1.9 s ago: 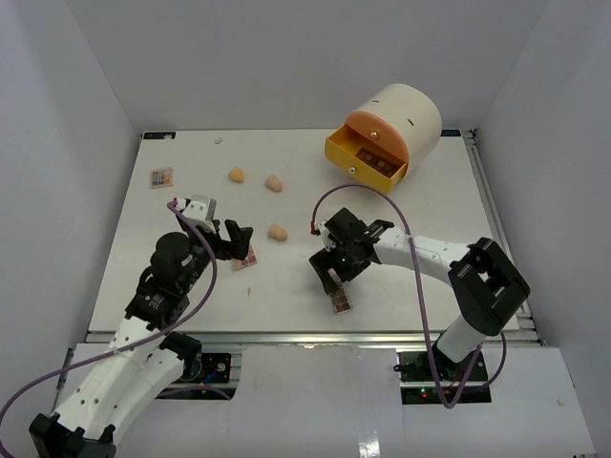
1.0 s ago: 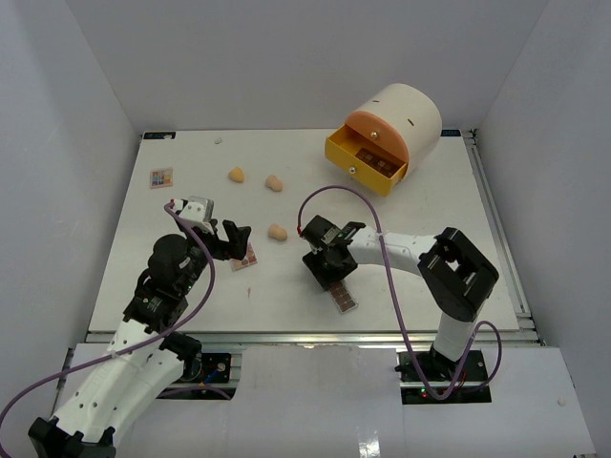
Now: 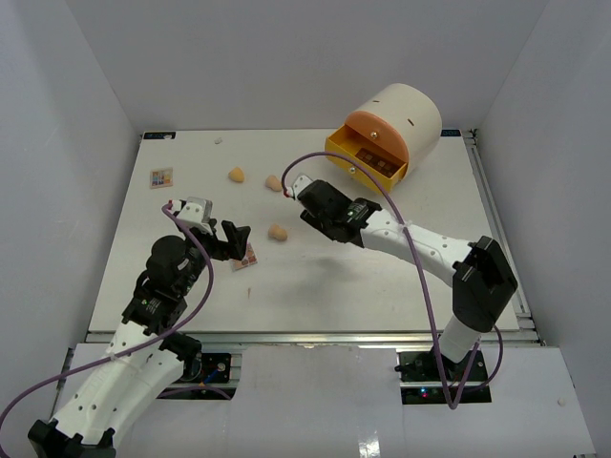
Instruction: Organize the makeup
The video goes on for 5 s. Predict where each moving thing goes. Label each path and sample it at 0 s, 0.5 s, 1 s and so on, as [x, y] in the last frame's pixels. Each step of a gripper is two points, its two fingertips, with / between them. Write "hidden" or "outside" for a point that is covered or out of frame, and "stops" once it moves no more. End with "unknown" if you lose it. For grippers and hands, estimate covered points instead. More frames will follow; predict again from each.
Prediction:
robot's left gripper: [217, 219]/[248, 226] [216, 219]/[248, 226] [217, 219]/[248, 226] [218, 219]/[249, 226] [230, 228]/[260, 233] [234, 255]/[262, 247] [225, 261]/[252, 251] [228, 259]/[255, 249] [232, 259]/[258, 247] stops
robot's right gripper: [334, 222]/[346, 206] [360, 150]/[374, 135] [366, 140]/[379, 125] [353, 158]/[375, 135] [340, 250]/[348, 221] [356, 256]/[364, 228] stops

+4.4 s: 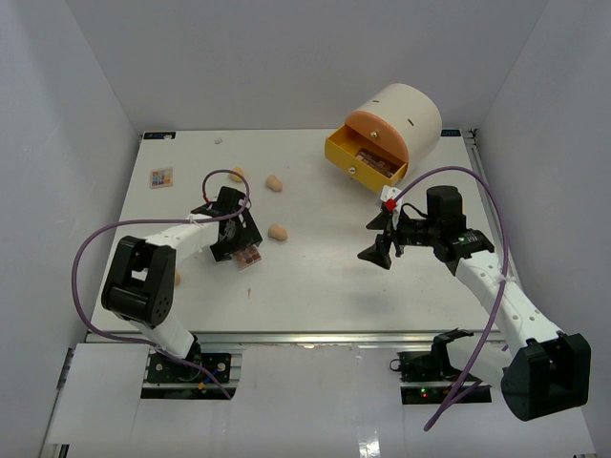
square pink-brown eyeshadow palette: [246, 256] [246, 256] [267, 242] [318, 165] [350, 132] [363, 137] [364, 154] stops
robot's left gripper: [230, 256]/[256, 244] [232, 256]/[255, 247] [250, 250]/[273, 242] [314, 147]/[328, 142] [362, 130]/[378, 125] [351, 125]/[371, 122] [346, 126]/[370, 125] [270, 127]/[296, 121] [163, 200]/[184, 182] [152, 192]/[178, 184] [144, 183]/[171, 180]
robot's right gripper: [357, 254]/[366, 227] [357, 255]/[365, 228] [359, 253]/[367, 225] [374, 239]/[388, 214] stops

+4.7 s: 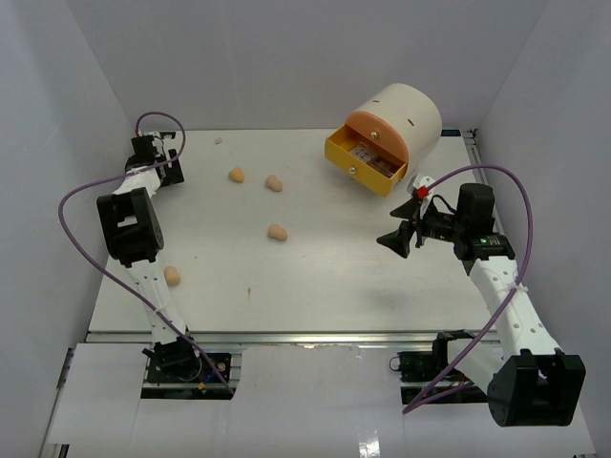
square multicolour eyeshadow palette: [161, 177] [161, 178] [161, 178] [160, 178] [176, 177] [280, 152] [367, 144] [379, 137] hidden [367, 155] [367, 155]
robot's left gripper: [149, 185]/[175, 179] [143, 180]/[170, 177] [147, 177]/[172, 176] [150, 180]/[171, 177] [172, 180]/[188, 173] [298, 157]/[309, 156] [362, 132]/[379, 145] [363, 134]/[383, 148] [358, 135]/[381, 152] [358, 125]/[383, 143] [278, 151]/[305, 161]

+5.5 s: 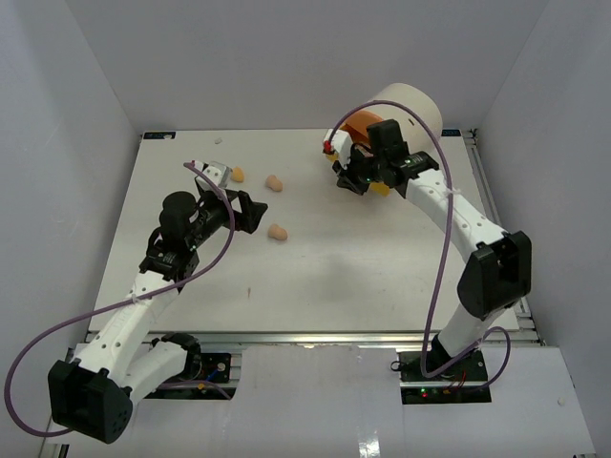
cream cylindrical makeup organizer: [392, 135] [392, 135] [398, 129] [402, 126] [402, 126] [404, 124] stops
yellow organizer drawer: [368, 158] [368, 158] [379, 151] [385, 148] [385, 148] [392, 146] [394, 145] stops
robot's right gripper: [338, 185]/[338, 185] [350, 193]/[351, 191] [359, 191]/[378, 169] [363, 180]/[372, 169] [358, 179]/[358, 179] [358, 177]/[374, 157] [362, 166]/[380, 144] [365, 165]/[383, 143] [366, 144]/[384, 122] [392, 151]/[400, 145] [394, 148]/[412, 133]

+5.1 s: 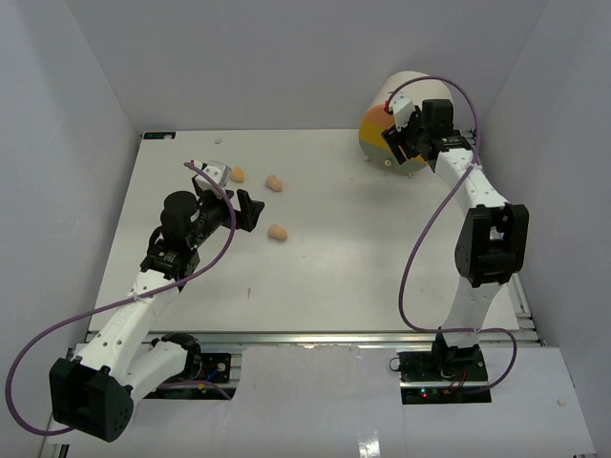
robot's right gripper: [392, 150]/[410, 136] [396, 135]/[423, 117] [402, 133]/[429, 120] [409, 115]/[439, 107] [412, 113]/[439, 104] [419, 110]/[442, 106] [415, 114]/[440, 106] [415, 117]/[440, 104] [415, 120]/[438, 101] [413, 121]/[435, 100] [413, 122]/[431, 103]

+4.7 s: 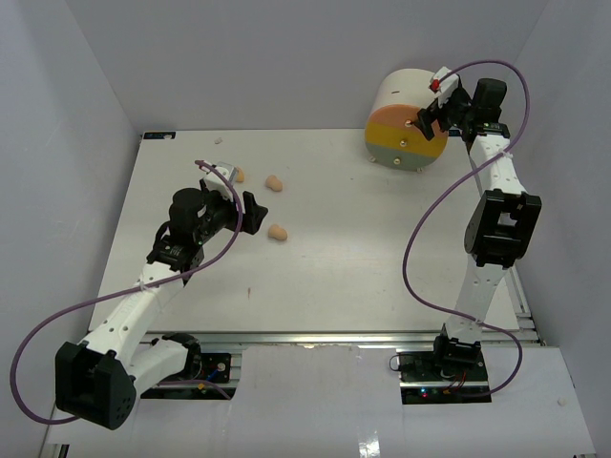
cream cylindrical makeup organizer: [409, 119] [403, 122] [390, 137] [381, 147] [380, 150] [382, 150] stops
yellow organizer drawer: [405, 140] [399, 143] [378, 157] [365, 165] stops
robot's left gripper: [239, 198]/[267, 209] [240, 199]/[267, 209] [239, 198]/[267, 209] [244, 199]/[270, 211] [286, 209]/[305, 215] [338, 195]/[350, 198] [351, 183]/[362, 187] [342, 187]/[356, 191] [350, 178]/[364, 183] stops
robot's right gripper: [413, 122]/[434, 100] [412, 122]/[429, 104] [398, 135]/[415, 121] [376, 150]/[396, 136] [376, 155]/[405, 139] [401, 190]/[419, 175] [404, 198]/[415, 185] [406, 198]/[417, 184] [408, 199]/[420, 185] stops

